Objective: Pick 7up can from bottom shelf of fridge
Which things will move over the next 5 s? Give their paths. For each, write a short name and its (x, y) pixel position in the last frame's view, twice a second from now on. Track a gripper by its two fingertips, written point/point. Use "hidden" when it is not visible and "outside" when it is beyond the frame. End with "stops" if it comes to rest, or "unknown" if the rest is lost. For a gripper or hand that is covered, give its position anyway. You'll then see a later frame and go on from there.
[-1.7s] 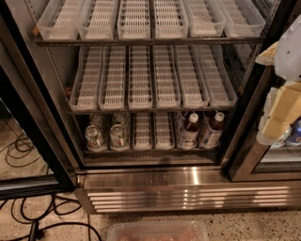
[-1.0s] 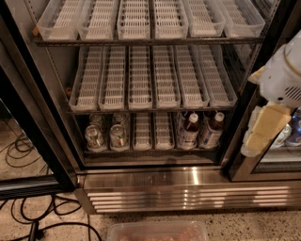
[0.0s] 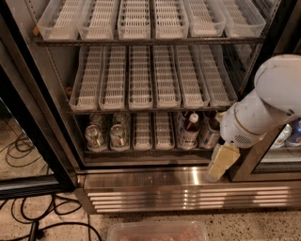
robot gripper: (210, 180)/(215, 117) (208, 181)/(213, 118) (191, 196)/(203, 132) (167, 209)/(190, 147) (144, 206)/(174, 149) (140, 203)/(173, 149) (136, 199)/(171, 149) (129, 195)/(167, 148) (117, 187)/(156, 145) (109, 182)/(150, 143) (106, 180)/(148, 143)

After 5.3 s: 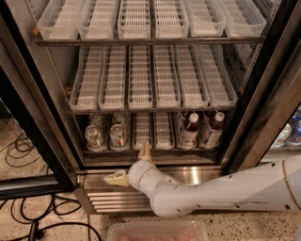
robot gripper: (103, 179)/(146, 144) (100, 174)/(141, 144) (100, 167)/(135, 141) (102, 155)/(129, 139) (104, 152)/(129, 138) (105, 149)/(130, 136) (106, 145)/(132, 133) (106, 142)/(132, 131) (107, 140)/(134, 130) (109, 139)/(131, 131) (109, 139)/(130, 132)

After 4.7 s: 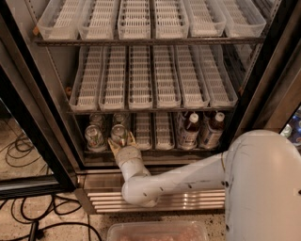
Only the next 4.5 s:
7up can: (120, 137) (120, 137) (120, 137) (120, 135) (119, 131) (125, 131) (131, 130) (135, 130) (136, 139) (138, 148)
7up can: (121, 124) (121, 124) (121, 124) (121, 124) (121, 124) (120, 129) (120, 133) (119, 137) stops
robot gripper: (109, 139)/(130, 132) (109, 139)/(130, 132) (109, 139)/(130, 132) (108, 138)/(130, 131) (107, 134)/(129, 127) (113, 132)/(135, 124) (119, 129)/(140, 120) (123, 128)/(143, 118) (125, 140)/(145, 128) (127, 152)/(147, 138)

